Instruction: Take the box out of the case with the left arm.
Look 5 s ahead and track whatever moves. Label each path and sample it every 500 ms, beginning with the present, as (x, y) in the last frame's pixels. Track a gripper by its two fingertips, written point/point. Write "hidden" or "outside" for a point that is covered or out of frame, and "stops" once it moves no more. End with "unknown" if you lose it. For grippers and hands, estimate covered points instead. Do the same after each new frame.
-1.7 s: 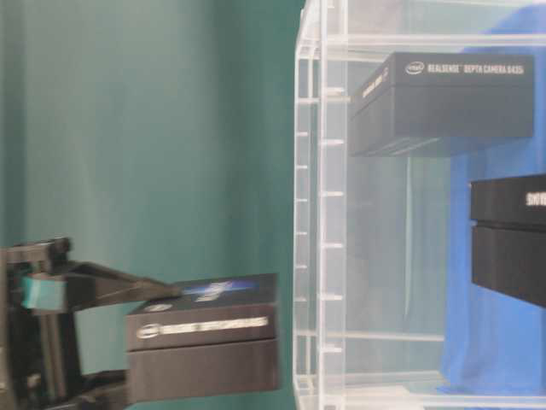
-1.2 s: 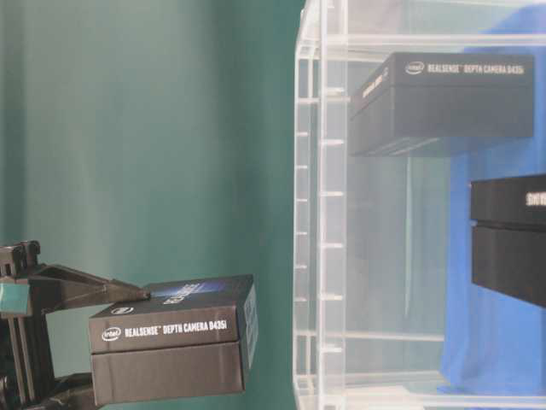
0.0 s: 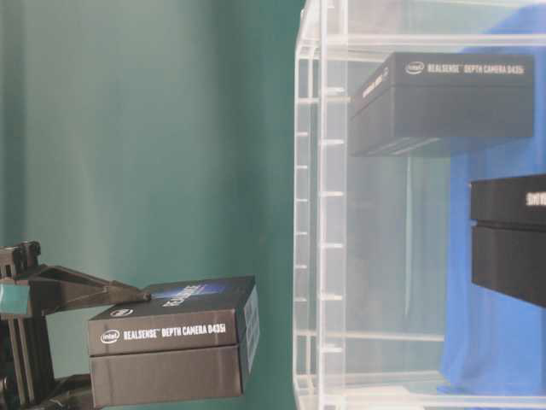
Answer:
black RealSense camera box: (172, 341) (172, 341) (172, 341) (164, 363) (155, 402) (174, 408) hidden hidden hidden hidden hidden
robot's left gripper: (152, 365)/(144, 301) (152, 365)/(144, 301) (152, 365)/(144, 301) (147, 369)/(138, 301) outside/(82, 380) outside outside outside outside outside outside

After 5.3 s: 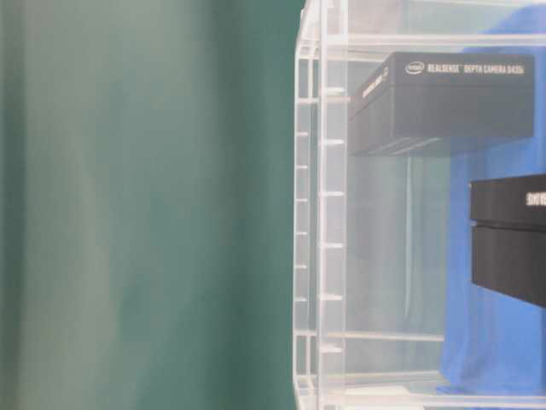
robot's left gripper: outside outside outside outside outside outside outside (188, 377)/(179, 279) (231, 225)/(218, 126) (271, 166)/(258, 65) (282, 164)/(269, 64)

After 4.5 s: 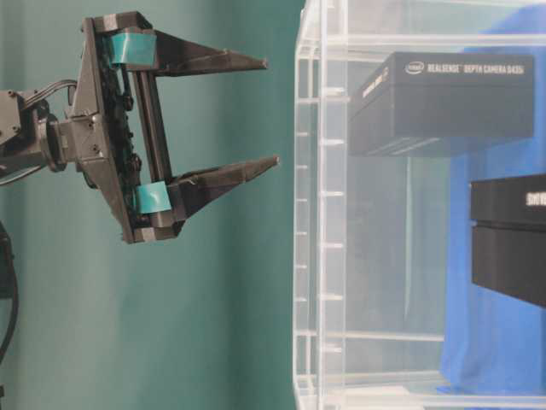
black RealSense camera box: (442, 103) (442, 103) (442, 103) (442, 103) (442, 103) (442, 103) (442, 103) (442, 103) (442, 100) (439, 85) (440, 92)
robot's left gripper: (271, 166)/(258, 64) (282, 164)/(269, 64) (281, 165)/(267, 64) (288, 169)/(276, 69) (316, 167)/(304, 70) (347, 164)/(334, 68) (380, 166)/(368, 71) (416, 163)/(406, 68) (415, 140)/(407, 75) (418, 128)/(408, 64) (418, 138)/(410, 73)

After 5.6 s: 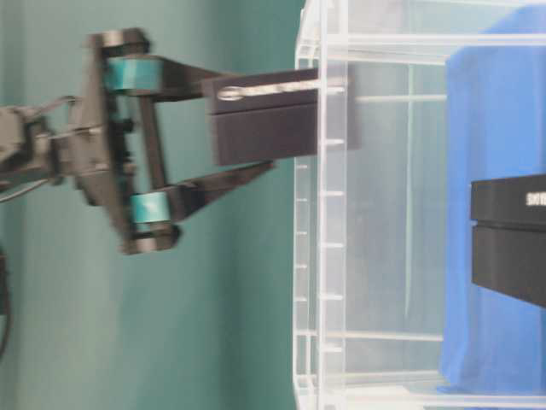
black RealSense camera box: (282, 114) (200, 113) (176, 116) (177, 120) (179, 121) (180, 121) (181, 121) (173, 110) (150, 82) (130, 57) (120, 42)
robot's left gripper: (273, 158)/(262, 92) (198, 151)/(184, 84) (182, 152)/(167, 84) (183, 158)/(169, 90) (183, 159)/(169, 91) (182, 159)/(169, 91) (182, 159)/(169, 91) (183, 159)/(170, 92) (164, 143)/(147, 67) (140, 122)/(114, 21) (129, 119)/(99, 6)

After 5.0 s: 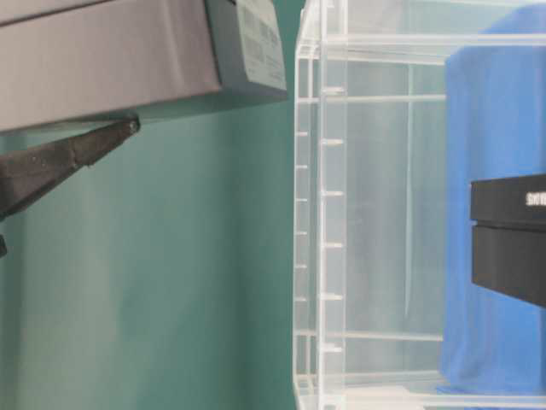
black RealSense camera box: (119, 42) (294, 9) (515, 49) (531, 58) (537, 68) (537, 65) stops
robot's left gripper: (128, 119)/(99, 6) (263, 95)/outside (461, 139)/(450, 23) (521, 139)/(506, 26) outside outside outside (313, 130)/outside (255, 143)/outside (241, 297)/(206, 129) outside

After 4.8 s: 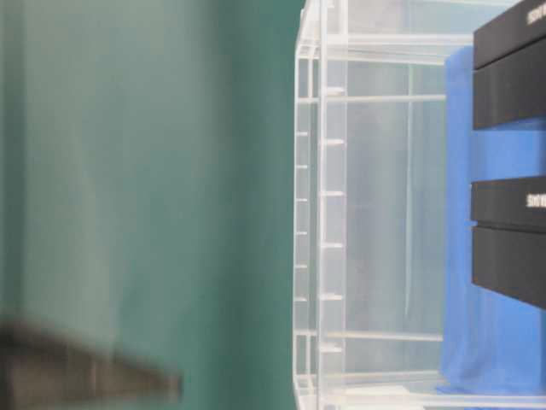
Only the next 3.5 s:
robot's left gripper: outside/(176, 335) outside outside outside outside outside stops

